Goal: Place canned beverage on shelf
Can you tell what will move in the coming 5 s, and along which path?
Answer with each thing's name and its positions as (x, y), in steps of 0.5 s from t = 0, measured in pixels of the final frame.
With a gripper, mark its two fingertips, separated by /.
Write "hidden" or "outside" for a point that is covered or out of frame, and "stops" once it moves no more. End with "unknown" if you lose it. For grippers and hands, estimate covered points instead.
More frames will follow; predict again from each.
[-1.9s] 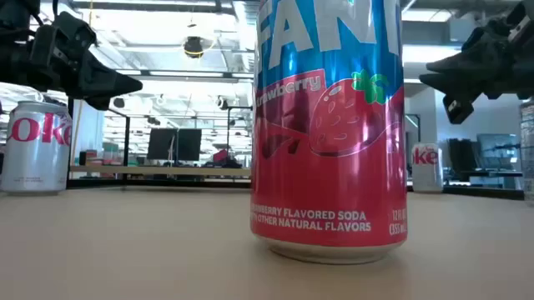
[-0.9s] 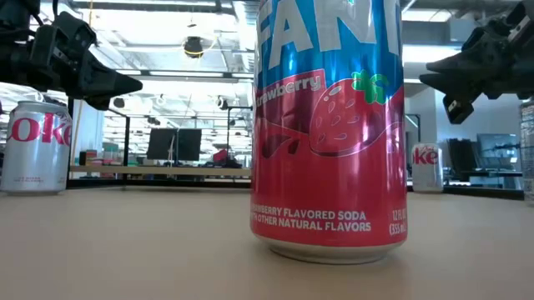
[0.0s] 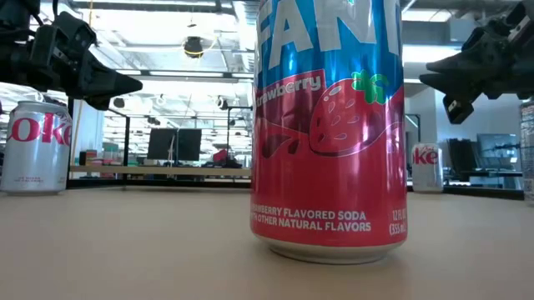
robot's left gripper: (141, 85)/(141, 85) (141, 85)/(141, 85) (140, 85)/(140, 85) (146, 43)/(146, 43) (160, 39)/(160, 38) (126, 52)/(120, 36) (77, 85)/(74, 76) (60, 106)/(54, 101) (57, 110)/(49, 105) (64, 98)/(58, 89) (50, 113)/(43, 106)
robot's right gripper: (427, 68)/(420, 80) (427, 68)/(420, 80) (427, 60)/(419, 70) outside/(429, 11) outside outside outside stops

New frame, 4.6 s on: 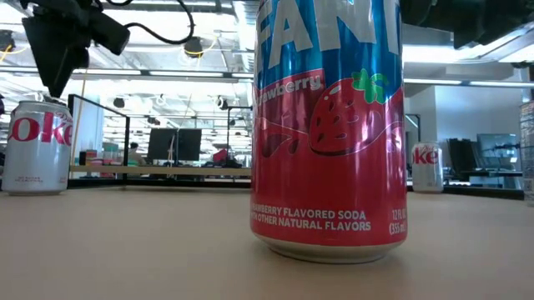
silver Diet Coke can: (38, 148) (38, 148) (39, 148) (40, 148) (41, 148) (43, 147) (46, 143) (84, 118) (128, 110) (138, 123) (146, 129)
robot's left gripper: (60, 98)/(54, 88) (47, 116)/(39, 110) (56, 114)/(49, 108) (63, 112)/(56, 105) (77, 92)/(65, 75) (72, 104)/(58, 92) (45, 139)/(24, 130) (85, 113)/(72, 102) (138, 108)/(127, 101) (138, 119)/(133, 116) (143, 123)/(140, 120)

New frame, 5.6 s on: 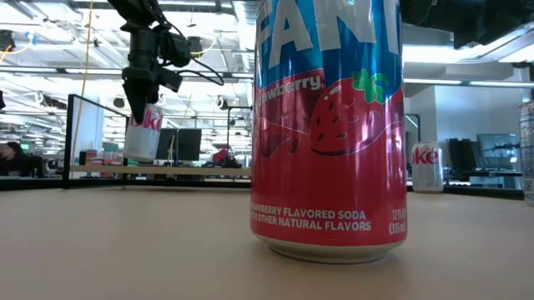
robot's left gripper: (144, 126)/(140, 123) (144, 133)/(141, 130) (144, 133)/(142, 131) (138, 132)/(135, 131) (145, 108)/(143, 109) (173, 100)/(175, 99) (166, 117)/(166, 118) (159, 121)/(159, 121) (145, 119)/(145, 119) (137, 118)/(137, 118) (133, 119)/(133, 119)

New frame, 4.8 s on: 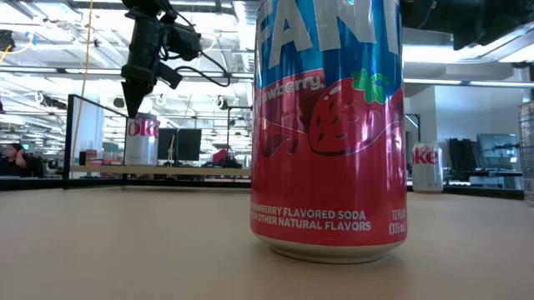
robot's left gripper: (133, 119)/(133, 119) (131, 120)/(131, 120) (133, 120)/(133, 120) (156, 122)/(156, 122) (155, 122)/(155, 122) (155, 122)/(155, 122) (159, 120)/(159, 120) (176, 82)/(176, 82) (175, 69)/(175, 69) (166, 62)/(166, 62) (164, 70)/(164, 70)
robot's right gripper: outside outside outside outside outside outside outside outside (367, 32)/(376, 28) (397, 88)/(407, 87) (397, 123)/(421, 119)

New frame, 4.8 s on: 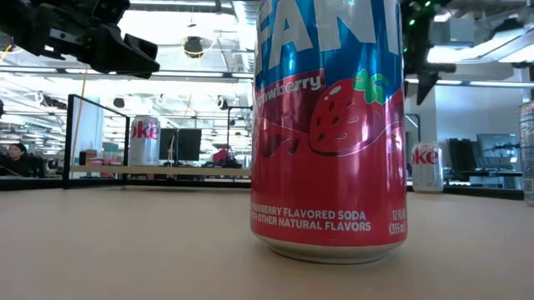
silver Diet Coke can: (427, 167) (427, 167) (427, 167) (430, 167) (428, 167) (427, 170) (428, 177) (428, 180) (428, 180) (428, 180) (422, 166)
robot's left gripper: (159, 65)/(159, 65) (166, 73)/(166, 73) (164, 78)/(164, 78) (164, 78)/(164, 78) (164, 78)/(164, 78) (164, 78)/(164, 78) (164, 78)/(164, 78) (165, 76)/(165, 76) stops
robot's right gripper: (398, 112)/(415, 110) (400, 137)/(429, 130) (402, 146)/(433, 139) (404, 151)/(436, 145) (415, 142)/(450, 136) (407, 150)/(441, 144) (414, 139)/(449, 133) (407, 165)/(430, 155) (413, 170)/(422, 159) (429, 191)/(435, 183) (422, 181)/(425, 175)

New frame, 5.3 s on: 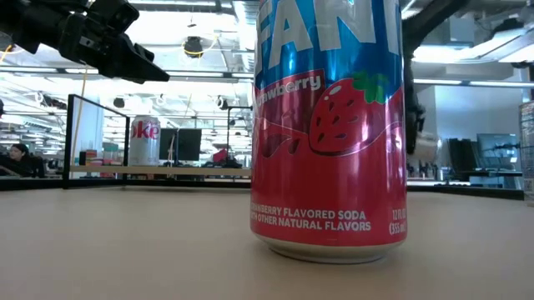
silver Diet Coke can: (413, 144) hidden hidden (175, 91) (154, 126) (150, 133) stops
robot's left gripper: (169, 76)/(169, 76) (171, 74)/(171, 74) (170, 13)/(170, 13) outside outside outside outside (150, 43)/(150, 43) (164, 58)/(166, 57) (165, 85)/(170, 78) (166, 108)/(172, 105)
robot's right gripper: (408, 154)/(413, 148) (332, 71)/(341, 74) (217, 28)/(230, 42) (153, 90)/(172, 102) (131, 125)/(153, 135) (131, 131)/(155, 141) (138, 109)/(162, 121) (187, 54)/(203, 69) (252, 33)/(261, 41) (299, 51)/(301, 52) (330, 20)/(331, 34)

